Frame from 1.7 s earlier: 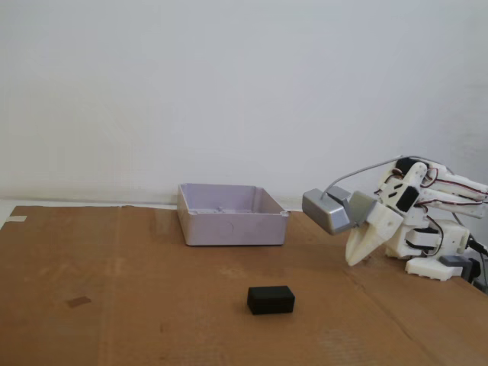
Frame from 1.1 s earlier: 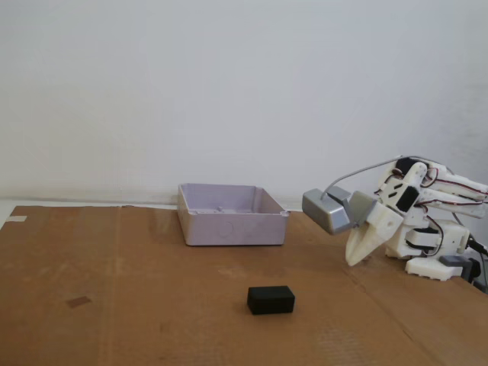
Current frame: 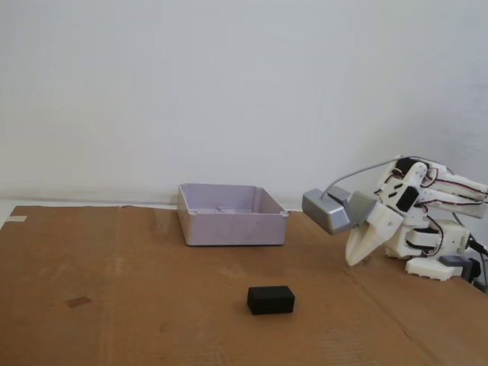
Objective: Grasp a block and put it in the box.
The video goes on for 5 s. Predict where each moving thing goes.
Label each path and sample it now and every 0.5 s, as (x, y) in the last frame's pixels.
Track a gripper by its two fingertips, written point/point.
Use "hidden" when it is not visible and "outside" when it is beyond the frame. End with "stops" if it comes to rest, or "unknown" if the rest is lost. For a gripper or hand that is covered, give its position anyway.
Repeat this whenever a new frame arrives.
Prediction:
gripper: (347, 262)/(347, 262) (347, 262)/(347, 262) (348, 262)/(348, 262) (353, 253)/(353, 253) (322, 240)/(322, 240) (316, 230)/(316, 230) (310, 230)/(310, 230) (311, 241)/(311, 241) (302, 242)/(302, 242) (289, 238)/(289, 238) (285, 248)/(285, 248)

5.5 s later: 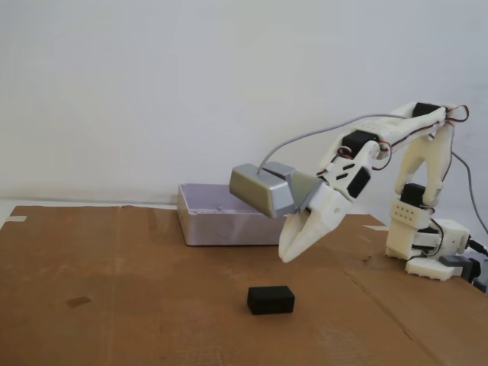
gripper: (281, 258)/(281, 258) (276, 253)/(276, 253) (283, 267)/(283, 267) (286, 283)/(286, 283) (277, 280)/(277, 280) (270, 275)/(268, 273) (269, 276)/(243, 254) (279, 282)/(249, 258) (276, 279)/(246, 251) (277, 293)/(245, 267) (278, 293)/(246, 267)

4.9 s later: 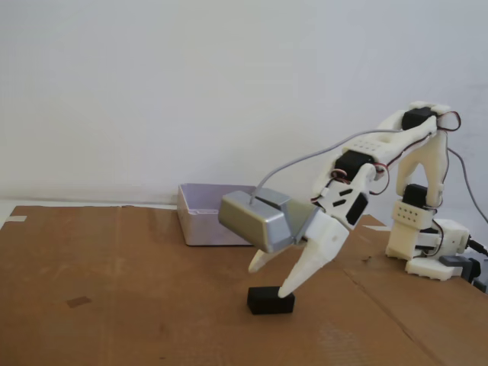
black block: (271, 300) (271, 300) (268, 297) (267, 296) (267, 296) (268, 296) (268, 297) (265, 293) (247, 272) (229, 243) (220, 200)
gripper: (277, 293)/(246, 267) (279, 308)/(246, 286) (266, 301)/(233, 278) (272, 306)/(238, 287) (273, 307)/(239, 287) (271, 308)/(255, 298) (271, 307)/(257, 299) (269, 306)/(255, 297) (252, 281)/(239, 269) (230, 248)/(218, 234) (214, 194)/(204, 180)

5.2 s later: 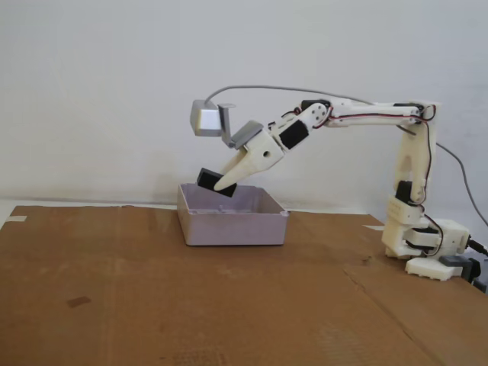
black block: (217, 182) (217, 169) (233, 181) (235, 187) (240, 198) (239, 200) (239, 204) (239, 210) (240, 216) stops
gripper: (214, 188)/(205, 174) (214, 172)/(207, 160) (229, 180)/(222, 170) (230, 191)/(222, 180) (236, 203)/(228, 193) (235, 203)/(227, 192) (236, 207)/(228, 197) (239, 212)/(230, 202) (239, 212)/(228, 199) (238, 213)/(227, 199) (223, 190)/(213, 175)

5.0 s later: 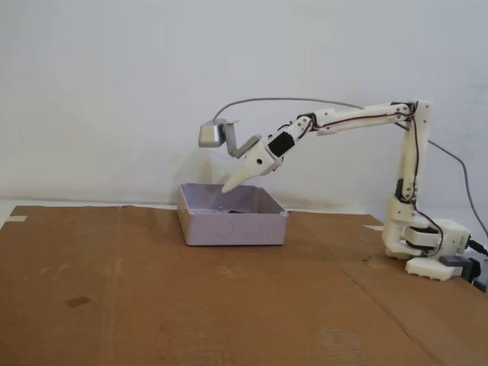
gripper: (223, 190)/(213, 175) (219, 175)/(213, 165) (226, 133)/(226, 133) (238, 113)/(238, 113) (260, 134)/(260, 134) (282, 152)/(282, 152) (294, 163)/(294, 163) (299, 183)/(299, 183) (301, 197)/(301, 197) (302, 201)/(302, 201) (306, 212)/(306, 212)

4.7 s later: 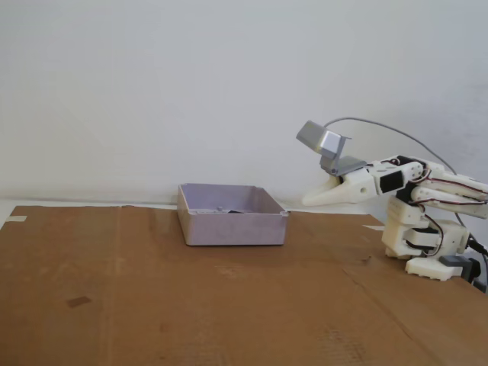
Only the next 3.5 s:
gripper: (302, 201)/(302, 201) (314, 229)/(314, 229) (327, 247)/(327, 247) (344, 259)/(344, 259) stops

